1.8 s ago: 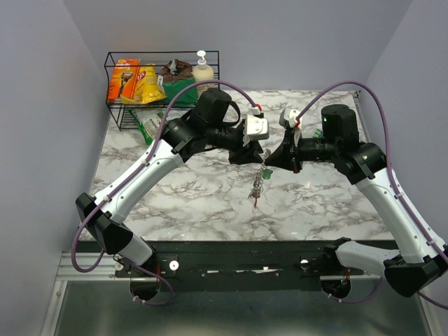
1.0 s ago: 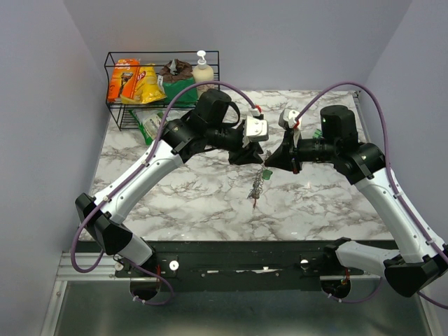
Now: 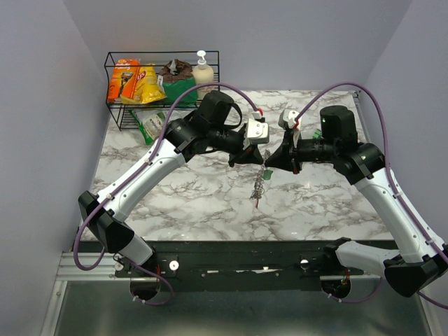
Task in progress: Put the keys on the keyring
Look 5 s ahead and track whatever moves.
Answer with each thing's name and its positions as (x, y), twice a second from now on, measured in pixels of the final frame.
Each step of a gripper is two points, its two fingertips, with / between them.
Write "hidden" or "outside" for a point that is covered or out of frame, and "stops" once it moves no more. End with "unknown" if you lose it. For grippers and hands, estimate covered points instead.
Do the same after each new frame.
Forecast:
large metal keyring disc: (261, 175) (261, 175) (260, 177) (262, 168) (262, 160) (262, 158) (264, 164) (263, 161) (261, 163) (265, 166) (262, 169)
key with green tag: (267, 171) (267, 171) (266, 173) (270, 167) (273, 158) (273, 153) (272, 159) (272, 163) (272, 163) (270, 166) (270, 171)
key with red tag: (257, 202) (255, 202) (257, 203) (265, 197) (273, 187) (276, 186) (273, 195) (270, 194) (271, 194) (259, 198) (251, 197)
key with blue tag: (256, 188) (255, 188) (256, 190) (260, 192) (267, 184) (269, 183) (267, 189) (264, 188) (264, 189) (258, 188) (253, 188)
robot's left gripper: (264, 163)/(264, 163) (264, 163)/(264, 164) (264, 164)/(264, 164) (265, 159)/(265, 159) (266, 151)/(266, 151) (263, 147)/(263, 147) (264, 154)/(264, 154) (265, 153)/(265, 153) (266, 153)/(266, 153) (268, 153)/(268, 153) (268, 156)/(268, 156)
robot's right gripper: (265, 163)/(265, 163) (264, 163)/(264, 163) (264, 162)/(265, 158) (266, 160)/(274, 141) (269, 158)/(280, 136) (272, 154)/(280, 138) (274, 154)/(281, 138) (274, 153)/(274, 153) (270, 158)/(270, 158) (268, 161)/(268, 161) (266, 164)/(267, 159)

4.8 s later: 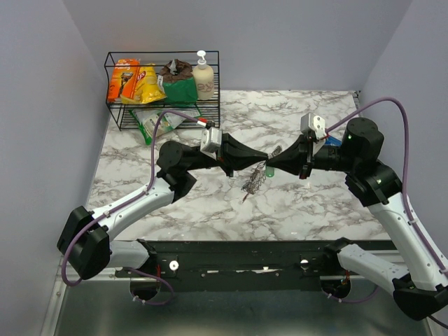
large metal keyring disc: (262, 170) (263, 168) (265, 167) (264, 170) (257, 178) (258, 181) (266, 170) (267, 159) (255, 164) (252, 167) (251, 172)
key with green tag: (270, 169) (270, 175) (270, 181) (269, 183) (261, 188) (262, 188) (270, 176) (272, 165) (264, 170) (262, 174) (258, 182)
key with red tag: (246, 197) (261, 197) (275, 197) (275, 197) (265, 203) (266, 203) (271, 199) hidden (274, 183) stops
key with blue tag: (250, 188) (260, 190) (269, 193) (269, 194) (259, 199) (261, 199) (266, 194) hidden (263, 181) (261, 185) (260, 190)
robot's left gripper: (268, 155)/(268, 155) (268, 156)/(268, 156) (269, 157)/(269, 157) (268, 158)/(268, 158) (261, 169)/(261, 169) (260, 170)/(260, 170) (271, 155)/(271, 155) (274, 144)/(274, 144) (259, 166)/(259, 166) (256, 171)/(256, 171) (251, 181)/(252, 182)
robot's right gripper: (267, 162)/(267, 162) (269, 172)/(272, 152) (273, 172)/(281, 143) (273, 169)/(284, 140) (269, 169)/(280, 143) (268, 168)/(280, 144) (268, 166)/(281, 143) (268, 165)/(282, 143) (266, 167)/(280, 145) stops

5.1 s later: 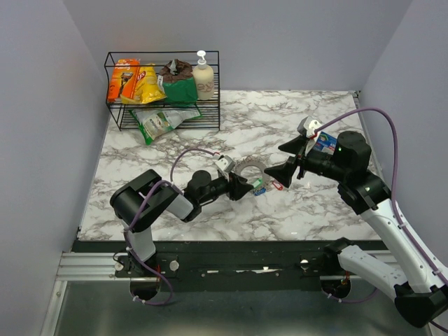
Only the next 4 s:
robot's left gripper: (247, 179)/(253, 185) (243, 157)/(257, 172) (221, 110)/(245, 121) (191, 100)/(220, 109) (188, 113)/(216, 117) (198, 130)/(223, 134) (187, 144)/(210, 143) (177, 154)/(199, 151) (170, 163)/(193, 159)
robot's right gripper: (265, 169)/(278, 147) (265, 168)/(278, 147) (264, 167)/(277, 146) (262, 166)/(274, 147) (259, 163)/(272, 145) (266, 158)/(287, 151) (293, 156)/(317, 161) (298, 155)/(321, 162) (297, 156)/(321, 162)

